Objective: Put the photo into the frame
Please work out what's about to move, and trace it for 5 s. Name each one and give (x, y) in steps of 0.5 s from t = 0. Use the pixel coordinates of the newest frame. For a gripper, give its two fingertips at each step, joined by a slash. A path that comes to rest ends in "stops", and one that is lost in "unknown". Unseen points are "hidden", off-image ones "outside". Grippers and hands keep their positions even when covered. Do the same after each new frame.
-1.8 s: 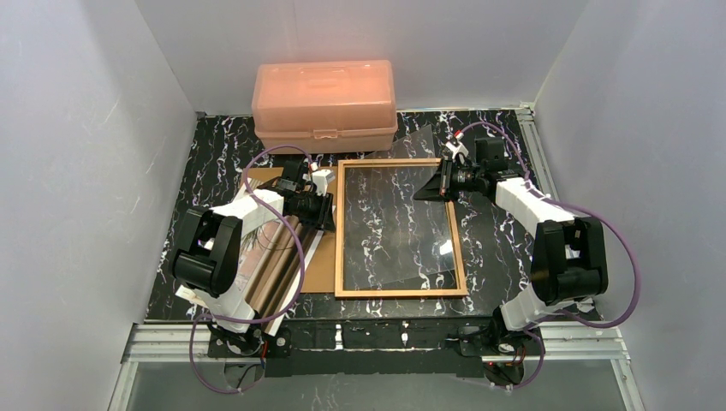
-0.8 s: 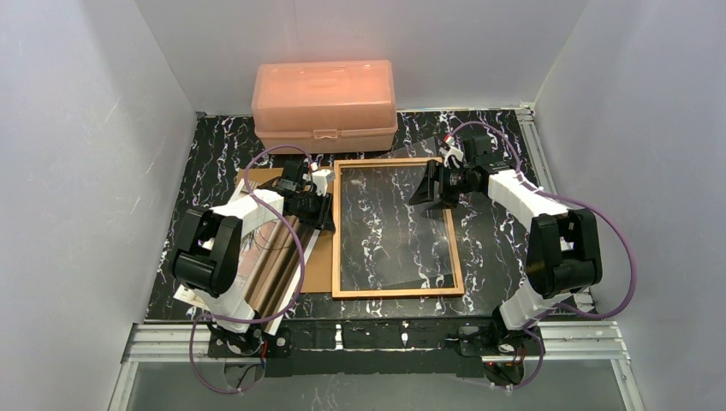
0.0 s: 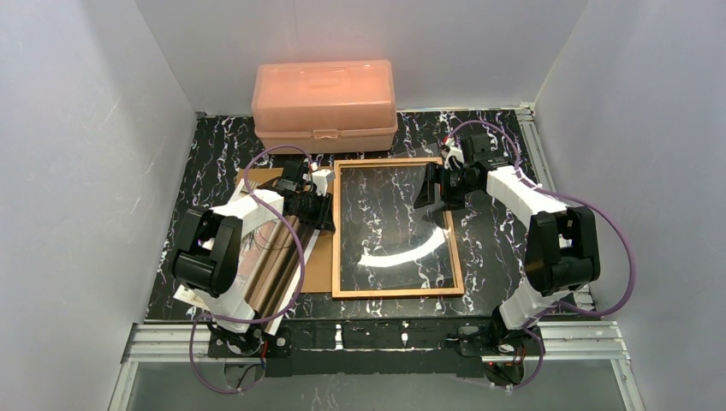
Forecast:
robot's left gripper: (331, 229)/(335, 230) (331, 229)/(335, 230) (331, 229)/(335, 230) (331, 229)/(335, 230) (331, 229)/(335, 230) (331, 229)/(335, 230) (331, 228)/(335, 228) (289, 190)/(304, 192) (206, 214)/(224, 213) (203, 233)/(221, 233) (190, 232)/(208, 233)
robot's right gripper: (414, 205)/(434, 210) (416, 208)/(438, 213) (420, 206)/(443, 210) (421, 207)/(446, 211) (422, 207)/(447, 211) (424, 208)/(449, 212) (423, 220)/(446, 225) (383, 221)/(409, 220) (299, 233)/(325, 227) (301, 244)/(327, 240) (302, 240)/(328, 237)

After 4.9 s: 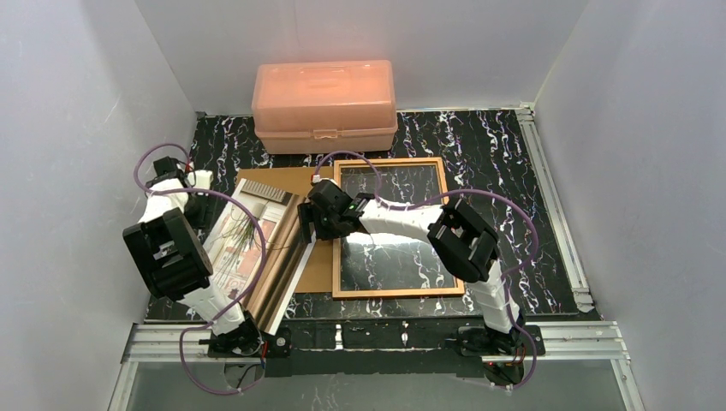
photo print with white back: (258, 250) (258, 250) (261, 250) (261, 250) (260, 250) (258, 248) (257, 247) (255, 245) (252, 240) (250, 236) (262, 243)
robot's left gripper: (191, 231)/(209, 232) (184, 232)/(200, 233) (187, 234)/(203, 235) (195, 232)/(210, 232) (199, 232)/(211, 232) (206, 231)/(214, 231) (214, 229)/(222, 229) (221, 228)/(227, 229) (223, 228)/(229, 229) (226, 230)/(231, 230) (234, 235)/(239, 235)
robot's right gripper: (302, 240)/(328, 237) (302, 236)/(328, 233) (307, 227)/(333, 226) (305, 223)/(330, 225) (299, 225)/(323, 228) (296, 224)/(319, 229) (300, 218)/(322, 225) (296, 217)/(312, 227) (294, 203)/(304, 214) (287, 197)/(293, 207) (283, 194)/(287, 202)

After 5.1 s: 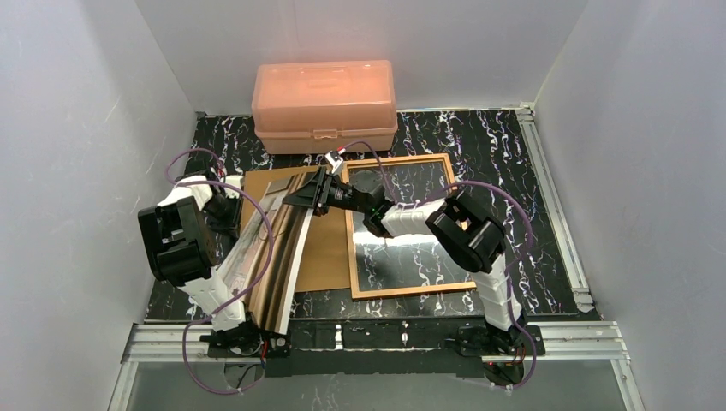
photo print with white back: (265, 245) (276, 231) (314, 199) (362, 188) (358, 222) (370, 240) (370, 240) (370, 240) (370, 240) (370, 240) (371, 247)
robot's left gripper: (234, 236)/(240, 236) (230, 225)/(242, 224) (227, 166)/(248, 163) (241, 179)/(261, 175) (248, 180)/(268, 177) (260, 187)/(279, 186) (302, 204)/(319, 208) (310, 197)/(328, 202) (329, 196)/(344, 200) (337, 200)/(347, 202) (337, 210)/(341, 211)
robot's right gripper: (284, 198)/(288, 204) (300, 193)/(300, 193) (338, 147)/(338, 147) (376, 187)/(377, 186) (366, 254)/(367, 246) (366, 283)/(382, 254) (380, 265)/(407, 265) (386, 268)/(411, 275) (387, 262)/(411, 269) stops

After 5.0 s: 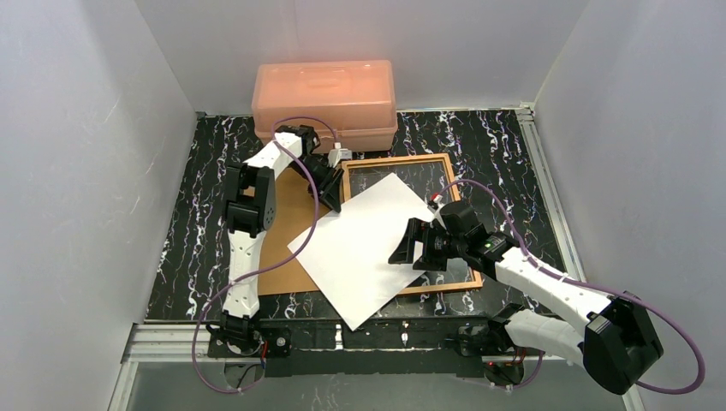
photo print with white back: (371, 248) (371, 252) (365, 243) (361, 239) (362, 246) (362, 245) (363, 241) (361, 241) (361, 241) (363, 240) (375, 232)
robot's left gripper: (338, 210)/(341, 211) (340, 210)/(340, 210) (330, 211)/(330, 211) (317, 220)/(317, 220) (315, 227)/(315, 227) (318, 230)/(318, 230) (318, 230)/(318, 230) (315, 231)/(315, 231) (314, 234)/(314, 234) (318, 238)/(321, 236) (316, 231)/(326, 226)
robot's right gripper: (389, 259)/(412, 266) (389, 259)/(412, 266) (393, 256)/(416, 264) (398, 273)/(420, 282) (401, 291)/(420, 303) (398, 291)/(415, 304) (394, 284)/(411, 296) (391, 260)/(406, 271) (393, 256)/(408, 263) (402, 247)/(409, 249) (421, 241)/(421, 241)

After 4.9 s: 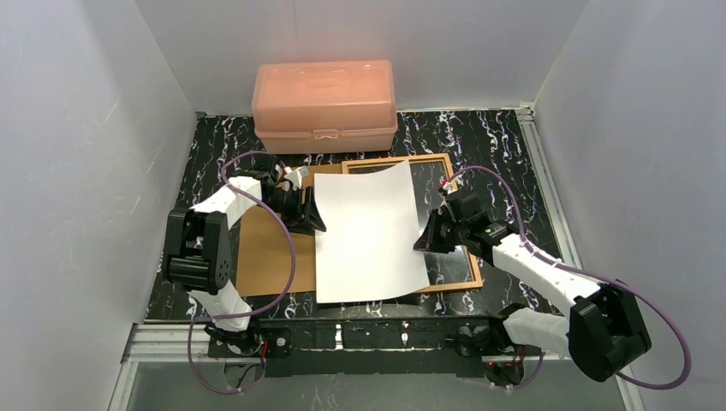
photo print with white back: (369, 235) (392, 222) (398, 220) (402, 220) (400, 223) (407, 225) (408, 225) (408, 225) (408, 225) (411, 224) (416, 223)
robot's left gripper: (317, 234)/(326, 230) (313, 222)/(325, 218) (312, 221)/(324, 217) (312, 220)/(324, 216) (312, 220)/(324, 216) (311, 217)/(324, 214) (289, 207)/(303, 203) (232, 216)/(251, 209) (222, 219)/(243, 214) (214, 225)/(236, 220) (210, 229)/(228, 226)
robot's right gripper: (415, 246)/(415, 246) (438, 232)/(438, 232) (444, 224)/(444, 224) (448, 224)/(448, 224) (446, 230)/(446, 230) (438, 231)/(465, 230) (437, 227)/(466, 227) (342, 229)/(371, 221) (317, 235)/(345, 226) (322, 224)/(350, 219) (322, 223)/(350, 220)

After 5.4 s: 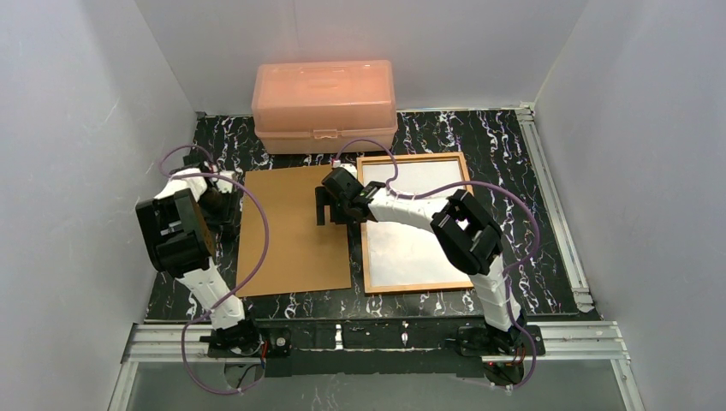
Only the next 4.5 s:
brown backing board: (294, 228) (292, 228) (290, 228) (291, 228) (294, 230) (297, 233) (299, 232) (305, 232) (324, 230) (336, 229)
robot's left gripper: (222, 232)/(235, 232) (228, 231)/(236, 231) (235, 230)/(236, 230) (238, 228)/(241, 229) (240, 228)/(243, 228) (246, 226)/(249, 226) (248, 225)/(250, 225) (259, 221)/(261, 222) (278, 223)/(280, 224) (285, 227)/(287, 227)
robot's right gripper: (319, 222)/(347, 221) (315, 221)/(343, 222) (313, 221)/(341, 223) (316, 219)/(344, 223) (318, 217)/(345, 223) (323, 225)/(350, 233) (323, 222)/(350, 231) (332, 222)/(359, 233) (352, 215)/(377, 228) (364, 213)/(388, 225)

